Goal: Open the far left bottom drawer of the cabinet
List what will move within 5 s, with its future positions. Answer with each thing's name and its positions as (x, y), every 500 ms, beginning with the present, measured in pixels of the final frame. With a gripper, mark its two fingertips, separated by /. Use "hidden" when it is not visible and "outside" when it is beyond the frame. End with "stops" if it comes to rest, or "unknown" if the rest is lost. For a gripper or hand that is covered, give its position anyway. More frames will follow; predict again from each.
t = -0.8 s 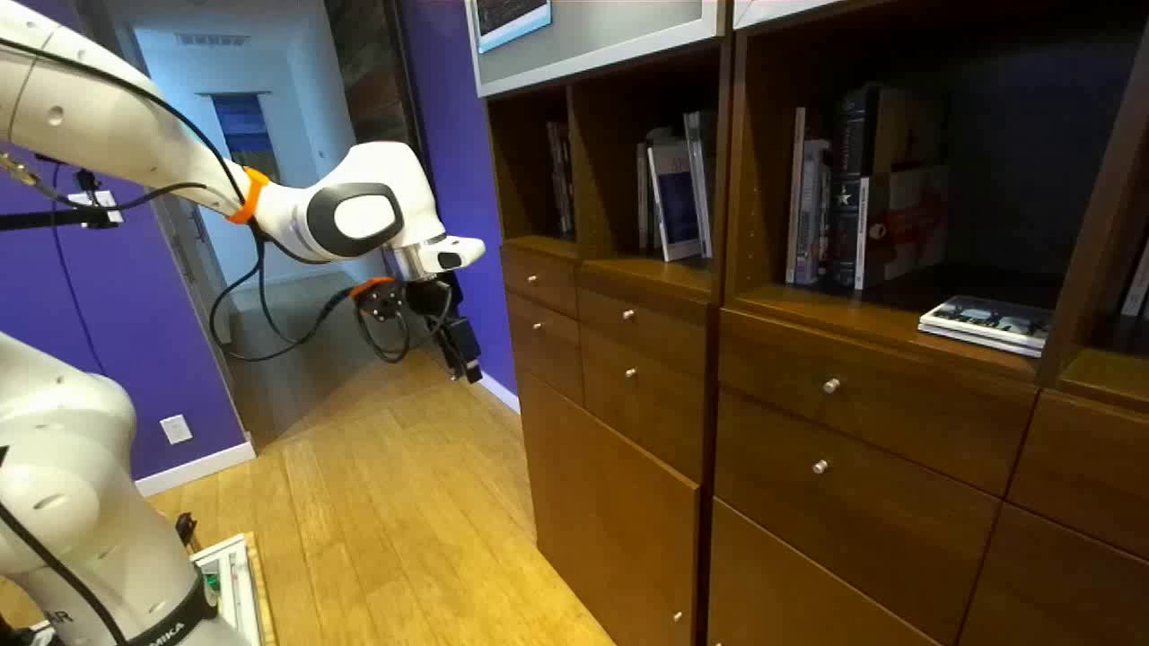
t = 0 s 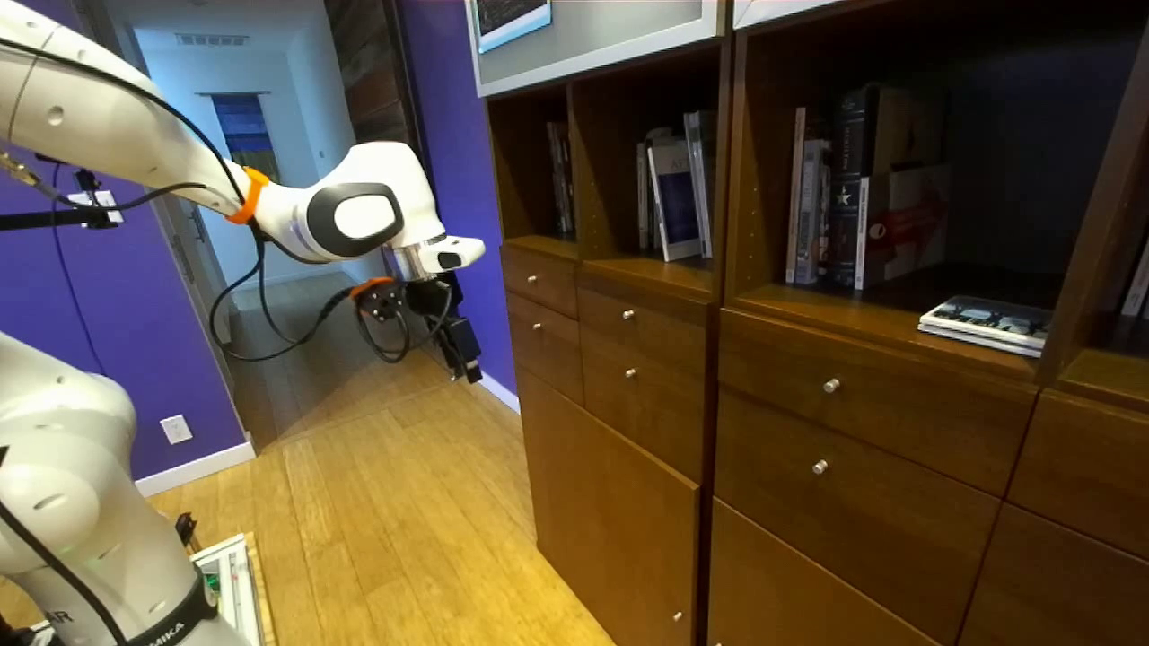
gripper: (477, 379)/(458, 366) (477, 379)/(458, 366) (477, 377)/(458, 363) (460, 333)/(443, 318) (453, 315)/(441, 298) (463, 318)/(450, 301) (476, 318)/(461, 304) (502, 320)/(490, 308) (523, 323)/(510, 312) (533, 328)/(524, 322) (536, 326)/(534, 324)

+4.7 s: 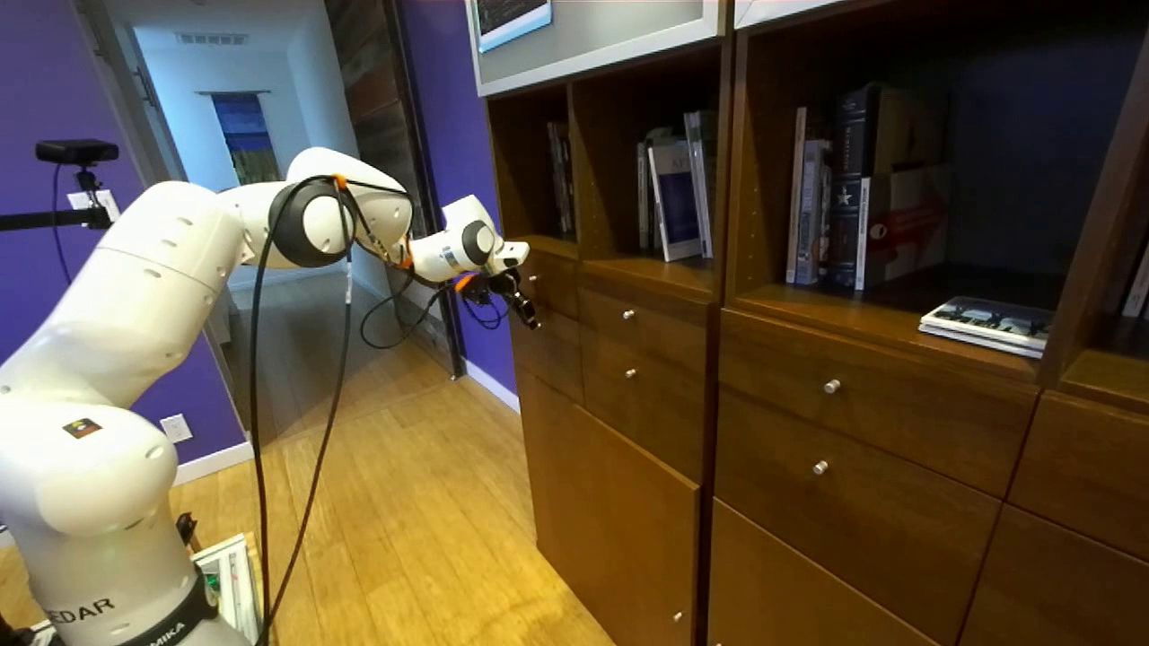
brown wooden drawer: (546, 345) (546, 345) (546, 345) (543, 346) (530, 351) (518, 357) (510, 361) stops
gripper: (535, 326)/(529, 323) (537, 326)/(534, 324) (540, 330)/(534, 327) (534, 330)/(532, 329) (495, 342)/(492, 341) (458, 355)/(455, 353) (440, 336)/(432, 326) (473, 308)/(461, 298) (492, 335)/(480, 324) (473, 337)/(462, 326) (472, 331)/(461, 320)

